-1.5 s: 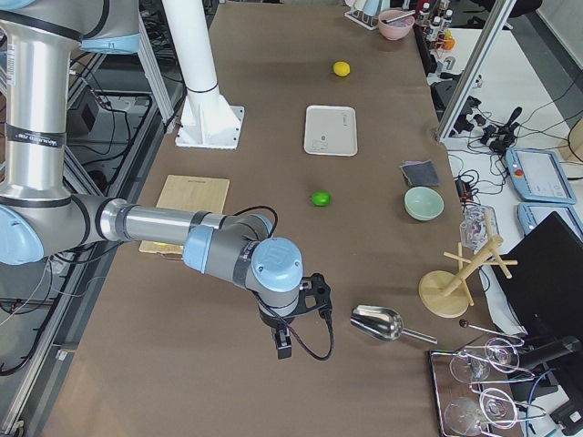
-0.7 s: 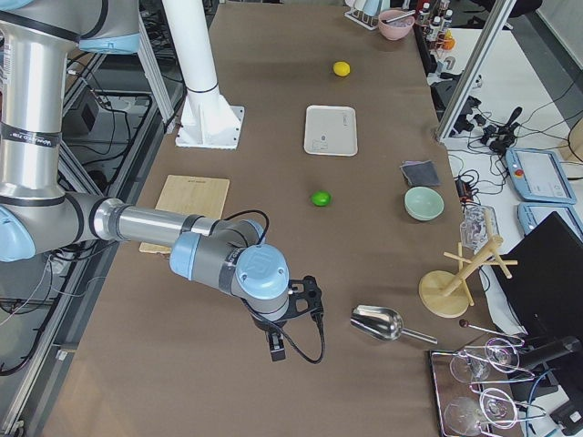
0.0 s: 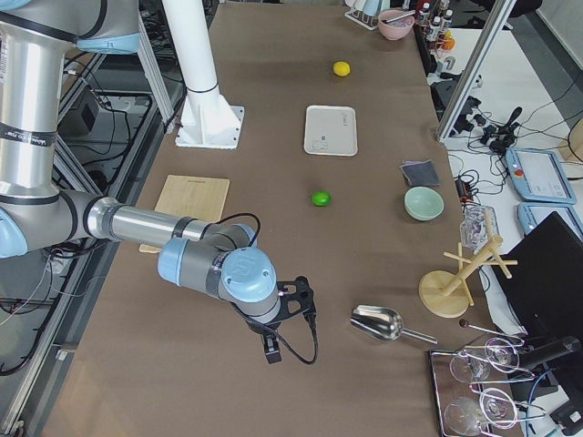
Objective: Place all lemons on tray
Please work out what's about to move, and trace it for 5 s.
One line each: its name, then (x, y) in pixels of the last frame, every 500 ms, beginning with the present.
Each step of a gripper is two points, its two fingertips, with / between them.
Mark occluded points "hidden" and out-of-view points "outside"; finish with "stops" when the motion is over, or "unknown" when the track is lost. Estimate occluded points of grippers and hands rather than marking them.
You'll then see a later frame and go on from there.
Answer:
yellow lemon: (342, 68) (342, 68) (342, 68) (342, 68) (342, 68) (342, 68) (342, 68) (341, 69) (340, 73) (337, 87) (333, 100)
robot's left gripper: outside outside outside/(329, 6) (345, 25)/(340, 30) (345, 50)/(339, 55) (344, 60)/(340, 65) (342, 64)/(337, 70) (341, 66)/(336, 72) (338, 72)/(335, 76) (341, 77)/(340, 81) (332, 98)/(333, 102)
robot's right gripper: (268, 314)/(275, 351) (282, 299)/(287, 335) (318, 254)/(329, 283) (332, 214)/(345, 237) (330, 196)/(342, 217) (328, 195)/(340, 215) (327, 197)/(339, 218) (327, 199)/(338, 219) (328, 196)/(338, 217) (328, 195)/(338, 216) (328, 192)/(338, 212)

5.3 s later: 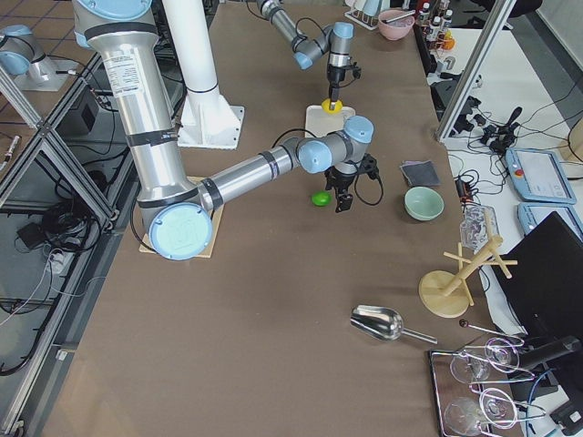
green lime: (321, 198) (321, 198) (321, 198) (321, 198) (321, 198) (321, 198) (321, 198) (321, 198) (326, 175) (331, 152) (332, 147)
robot's left gripper: (326, 110)/(327, 114) (325, 110)/(329, 115) (347, 82)/(353, 86) (356, 59)/(360, 63) (360, 41)/(359, 48) stops
robot's right gripper: (328, 190)/(338, 211) (328, 189)/(338, 210) (327, 190)/(337, 210) (328, 188)/(336, 209) (322, 185)/(328, 205) (312, 185)/(318, 202) (311, 190)/(317, 207) (314, 193)/(319, 206) (321, 181)/(324, 191) (327, 151)/(327, 161) (330, 135)/(330, 144)

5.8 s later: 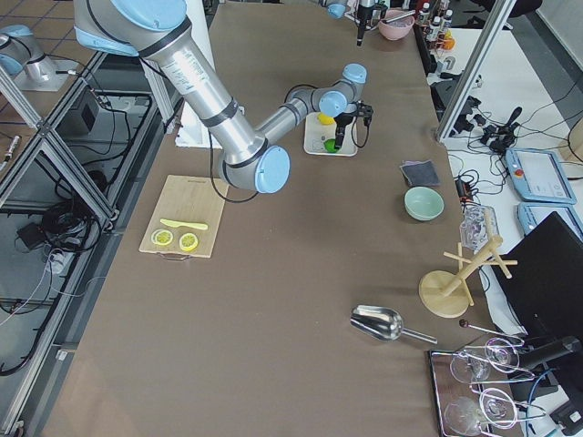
robot's left gripper: (358, 39)/(356, 46) (360, 35)/(358, 42) (360, 23)/(357, 30) (355, 3)/(352, 10) outside outside outside outside outside outside outside
robot's right gripper: (337, 133)/(336, 149) (348, 144)/(347, 162) (339, 183)/(342, 205) (325, 228)/(329, 254) (312, 274)/(319, 307) (302, 299)/(307, 334) (306, 295)/(309, 331) (308, 295)/(310, 330) (311, 293)/(311, 329) (311, 289)/(313, 324) (312, 286)/(316, 320)

